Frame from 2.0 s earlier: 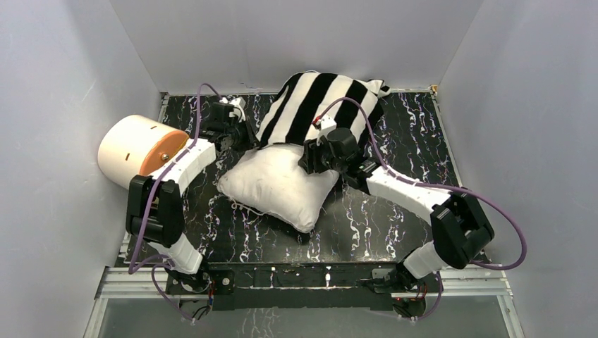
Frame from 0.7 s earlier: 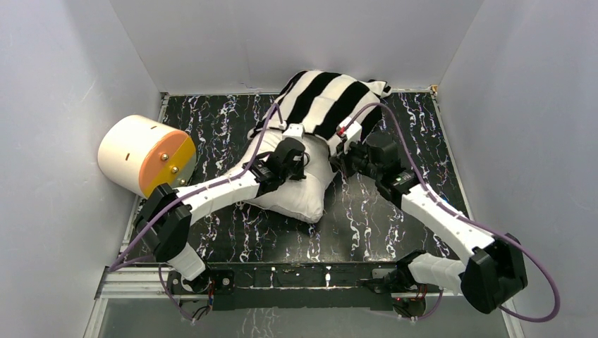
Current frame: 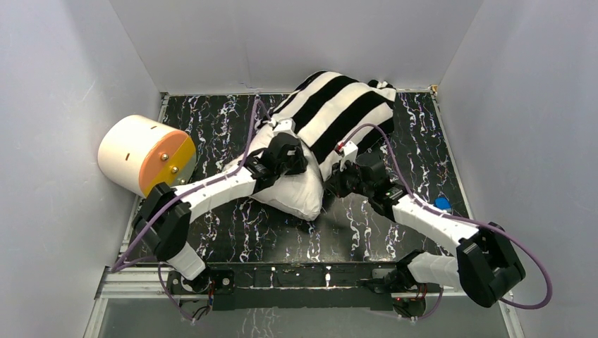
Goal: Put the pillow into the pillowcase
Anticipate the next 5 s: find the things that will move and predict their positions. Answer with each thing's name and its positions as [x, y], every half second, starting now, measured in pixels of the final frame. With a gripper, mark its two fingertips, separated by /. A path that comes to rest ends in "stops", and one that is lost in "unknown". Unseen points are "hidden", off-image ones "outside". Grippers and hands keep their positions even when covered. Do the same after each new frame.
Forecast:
white pillow: [280, 171] [279, 172] [279, 172] [280, 172] [282, 175] [283, 176] [281, 176] [281, 176] [281, 176] [296, 178] [315, 175]
black-and-white striped pillowcase: [338, 115] [336, 118] [336, 118] [336, 117] [327, 109] [322, 108] [320, 111] [320, 111] [320, 111] [323, 113] [350, 98]
robot's left gripper: [299, 162]/[306, 161] [250, 147]/[269, 141] [237, 165]/[258, 158] [253, 160]/[254, 160] [260, 158]/[261, 158] [246, 157]/[263, 156] [241, 154]/[264, 163] [267, 168]/[287, 193] [282, 179]/[287, 186] [304, 181]/[305, 183] [292, 162]/[294, 163]
robot's right gripper: [323, 184]/[324, 183] [321, 147]/[330, 143] [289, 122]/[302, 112] [270, 123]/[273, 119] [251, 129]/[251, 129] [259, 143]/[273, 134] [319, 138]/[343, 134] [341, 163]/[353, 177] [331, 157]/[334, 162] [349, 140]/[349, 140] [319, 113]/[319, 113]

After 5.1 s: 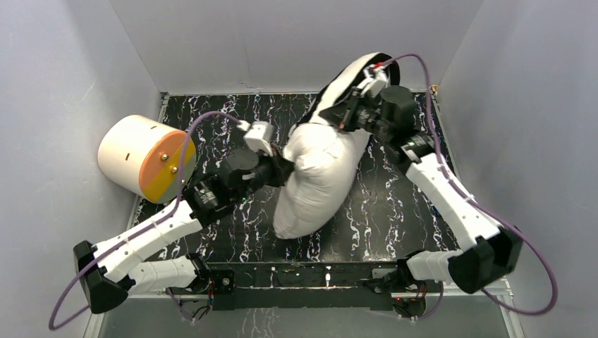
white pillow: [320, 175] [307, 171] [295, 168] [294, 167] [293, 167] [293, 167] [283, 167] [266, 172] [269, 166] [265, 172] [266, 172]
black-and-white striped pillowcase: [356, 94] [354, 100] [352, 106] [352, 110] [351, 111] [349, 110] [353, 124] [368, 169] [354, 131] [336, 128] [335, 124]
robot's left gripper: [294, 163]/[296, 163] [256, 164]/[257, 163] [257, 162]/[258, 161] [255, 161]/[257, 160] [253, 159]/[255, 158] [253, 158]/[254, 157] [248, 156]/[249, 155] [242, 156]/[244, 154] [209, 134]/[228, 129] [236, 129]/[253, 130] [292, 150]/[301, 150]
robot's right gripper: [320, 113]/[320, 113] [282, 120]/[292, 117] [333, 112]/[349, 103] [347, 129]/[367, 124] [356, 151]/[368, 143] [360, 143]/[360, 143] [315, 150]/[315, 150] [290, 158]/[290, 158] [289, 122]/[291, 119] [313, 140]/[324, 130] [325, 150]/[335, 141]

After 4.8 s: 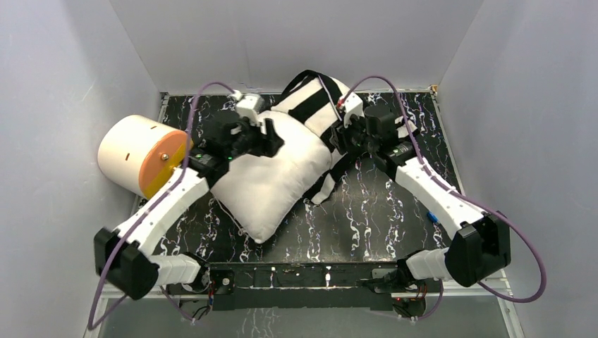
white pillow: [266, 172] [266, 173] [265, 171] [263, 171] [261, 171] [261, 169] [268, 162] [274, 155] [277, 152] stops
black-and-white striped pillowcase: [335, 124] [335, 124] [333, 122] [334, 122] [335, 123] [337, 124] [345, 126] [352, 129] [357, 128] stops
robot's left gripper: [266, 137]/[282, 141] [292, 149]/[299, 149] [291, 143]/[297, 142] [292, 143]/[299, 141] [290, 145]/[306, 151] [295, 161]/[304, 168] [299, 139]/[302, 140] [299, 151]/[311, 151] [254, 121]/[273, 114] [262, 118]/[272, 114] [273, 115]/[274, 114]
robot's right gripper: [329, 140]/[340, 132] [325, 143]/[331, 139] [307, 141]/[307, 141] [309, 163]/[316, 160] [328, 179]/[339, 175] [324, 169]/[324, 169] [323, 162]/[323, 162] [316, 186]/[321, 183] [312, 115]/[326, 108] [300, 100]/[312, 92] [293, 96]/[299, 91]

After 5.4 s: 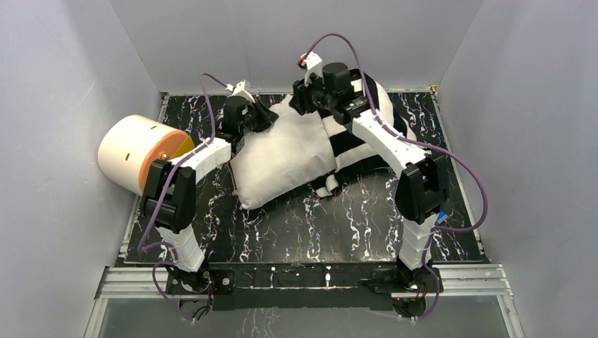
white pillow: [283, 153] [283, 153] [283, 153] [283, 166] [284, 179] [291, 184] [302, 185] [313, 182] [322, 181] [331, 183] [347, 184]
black-and-white striped pillowcase: [362, 126] [362, 126] [362, 125] [350, 122] [337, 120] [331, 116] [328, 111] [328, 108] [326, 108] [321, 109] [309, 113]
robot's left gripper: [277, 116]/[279, 115] [277, 116]/[279, 116] [278, 117]/[279, 116] [278, 119]/[279, 118] [274, 139]/[275, 138] [289, 155]/[302, 152] [261, 124]/[278, 124] [280, 119]/[290, 125] [295, 126]/[296, 127] [301, 132]/[302, 133] [295, 155]/[296, 155]
robot's right gripper: [290, 103]/[299, 97] [306, 100]/[316, 92] [297, 99]/[297, 99] [286, 118]/[286, 118] [267, 119]/[267, 119] [289, 135]/[303, 129] [316, 155]/[332, 151] [329, 154]/[340, 149] [321, 139]/[344, 134] [314, 150]/[325, 148] [322, 143]/[322, 143]

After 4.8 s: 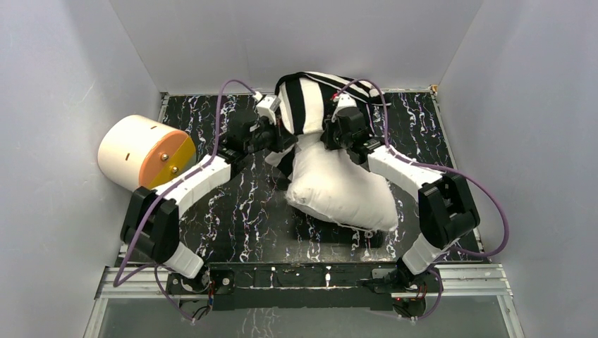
white pillow: [337, 185] [348, 181] [349, 178] [345, 176] [333, 169] [332, 169] [344, 173] stops
black-and-white striped pillowcase: [319, 110] [304, 116] [299, 120] [299, 117] [299, 109] [291, 112] [283, 117] [284, 121] stops
robot's left gripper: [298, 139]/[299, 140] [289, 167]/[299, 168] [270, 172]/[287, 171] [283, 169]/[284, 169] [290, 168]/[291, 168] [291, 187]/[293, 187] [288, 190]/[302, 194] [252, 120]/[273, 123] [288, 87]/[306, 97] [301, 86]/[305, 88] [235, 86]/[236, 86]
robot's right gripper: [324, 137]/[324, 137] [321, 140]/[321, 140] [316, 142]/[332, 135] [299, 168]/[316, 151] [300, 137]/[300, 137] [300, 145]/[300, 144] [304, 162]/[321, 152] [316, 170]/[337, 158] [325, 179]/[347, 166] [327, 181]/[348, 168] [323, 184]/[343, 172]

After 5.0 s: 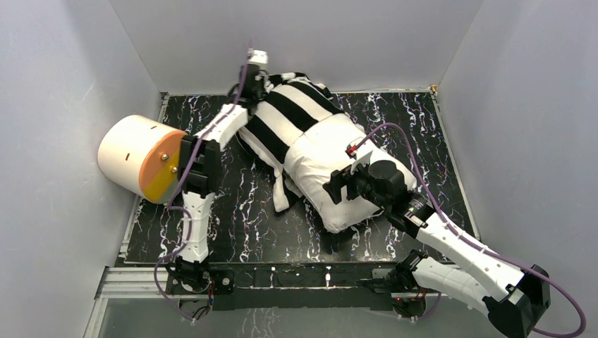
white pillow: [347, 174] [347, 174] [347, 174] [347, 174] [345, 177] [343, 181] [341, 184] [341, 180] [339, 176] stops
black-and-white striped pillowcase: [285, 122] [278, 125] [278, 125] [278, 125] [276, 123] [274, 121] [271, 120] [264, 122] stops
robot's left gripper: [252, 85]/[253, 85] [186, 103]/[188, 102] [190, 90]/[207, 84] [278, 105]/[295, 113] [314, 106]/[330, 118] [327, 117]/[328, 119] [343, 133]/[345, 134] [325, 131]/[336, 137] [272, 128]/[288, 132] [280, 140]/[282, 141] [279, 151]/[280, 151]
robot's right gripper: [324, 184]/[344, 172] [323, 183]/[343, 171] [325, 170]/[348, 159] [356, 125]/[376, 125] [340, 138]/[341, 138] [335, 141]/[335, 141] [330, 126]/[331, 126] [337, 130]/[347, 131] [336, 128]/[354, 120] [298, 157]/[314, 140] [294, 136]/[294, 136]

